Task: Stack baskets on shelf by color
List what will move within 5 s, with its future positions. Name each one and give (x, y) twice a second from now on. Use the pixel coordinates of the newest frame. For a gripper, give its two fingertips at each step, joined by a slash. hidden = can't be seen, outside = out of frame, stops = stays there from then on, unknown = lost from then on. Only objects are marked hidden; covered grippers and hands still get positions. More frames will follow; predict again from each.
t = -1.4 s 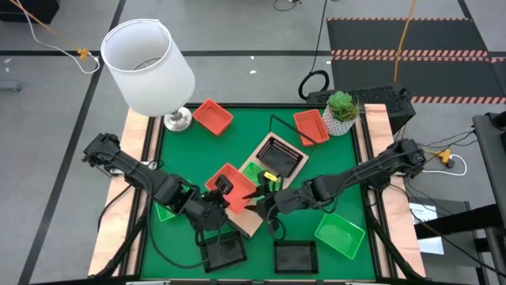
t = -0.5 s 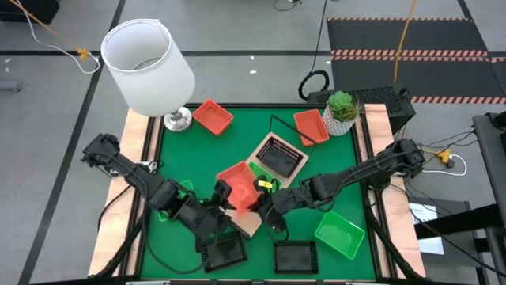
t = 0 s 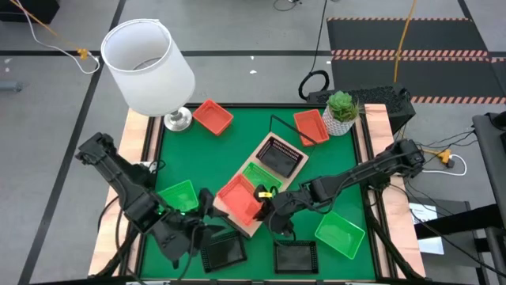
robot's right gripper: (254, 218)/(253, 218) (256, 220)/(256, 220) (259, 222)/(259, 222) (258, 223)/(257, 222) (256, 223)/(256, 223) (256, 224)/(255, 224) (256, 226)/(253, 223) (259, 228)/(255, 222) (269, 222)/(268, 221) (266, 217)/(266, 217) (265, 215)/(265, 215)

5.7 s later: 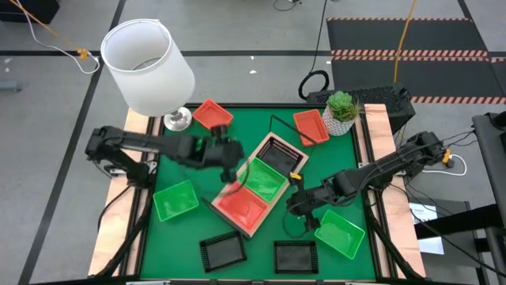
robot's left gripper: (237, 144)/(239, 152) (246, 139)/(247, 146) (256, 139)/(256, 146) (262, 137)/(262, 145) (265, 136)/(265, 143) (245, 143)/(246, 150) (244, 153)/(245, 160) (237, 150)/(237, 157) (218, 139)/(219, 147) stops
robot's right gripper: (287, 207)/(287, 207) (294, 188)/(294, 188) (290, 179)/(290, 179) (290, 178)/(290, 178) (290, 177)/(290, 177) (290, 175)/(290, 175) (287, 187)/(287, 187) (289, 205)/(289, 205) (302, 232)/(302, 230) (308, 239)/(309, 233) (307, 244)/(307, 238)

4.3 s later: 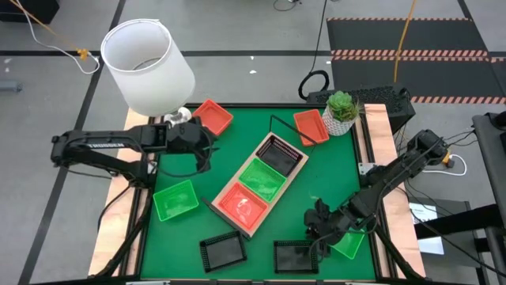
black plastic basket: (296, 256) (295, 256) (295, 255) (291, 241) (286, 204) (281, 162) (278, 152) stops
robot's right gripper: (305, 239)/(306, 235) (309, 243)/(309, 237) (306, 244)/(305, 239) (300, 238)/(300, 238) (302, 199)/(302, 199) (300, 151)/(300, 151) (292, 147)/(292, 147) stops

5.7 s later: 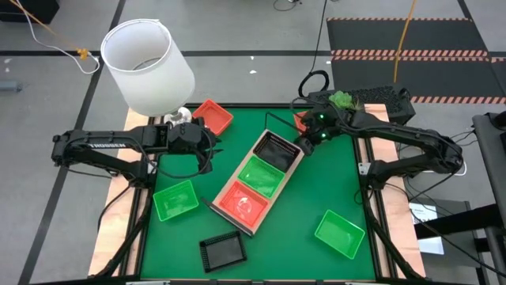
green plastic basket: (340, 234) (340, 234) (340, 234) (340, 234) (340, 234) (339, 233) (335, 228) (334, 227) (314, 212) (290, 192) (266, 173)
robot's left gripper: (221, 141)/(223, 149) (221, 141)/(223, 149) (223, 141)/(224, 149) (225, 150)/(226, 159) (227, 161)/(228, 169) (234, 168)/(234, 176) (234, 168)/(235, 176) (234, 168)/(234, 176) (234, 168)/(235, 176) (227, 163)/(228, 172) (210, 154)/(212, 163)
robot's right gripper: (293, 141)/(294, 140) (296, 168)/(296, 166) (316, 207)/(316, 205) (322, 251)/(323, 248) (334, 263)/(334, 255) (342, 254)/(343, 247) (337, 246)/(337, 246) (333, 247)/(334, 241) (325, 238)/(325, 238) (301, 213)/(301, 213) (271, 185)/(271, 184)

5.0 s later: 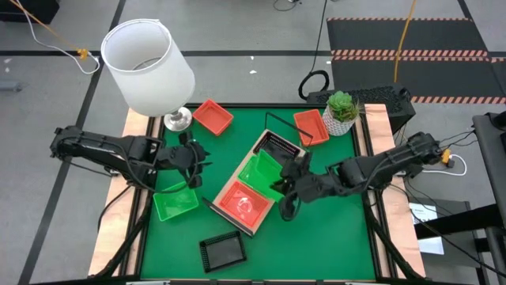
green plastic basket: (266, 173) (253, 168) (252, 171) (258, 174) (260, 176) stops
robot's right gripper: (271, 185)/(271, 184) (253, 180)/(253, 179) (252, 181)/(252, 181) (257, 184)/(257, 184) (259, 187)/(260, 186) (259, 186)/(260, 184) (261, 189)/(262, 187) (265, 195)/(266, 190) (268, 196)/(270, 190) (271, 199)/(272, 194) (272, 197)/(272, 196)

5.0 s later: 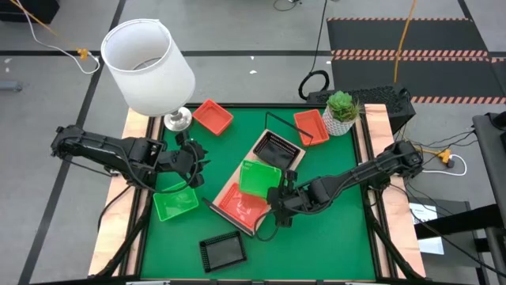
robot's right gripper: (272, 197)/(272, 196) (272, 196)/(272, 195) (272, 197)/(273, 196) (275, 197)/(275, 197) (277, 198)/(277, 198) (276, 198)/(277, 197) (278, 197)/(279, 196) (278, 199)/(280, 192) (294, 201)/(296, 197) (279, 197)/(280, 197) (273, 194)/(273, 194)

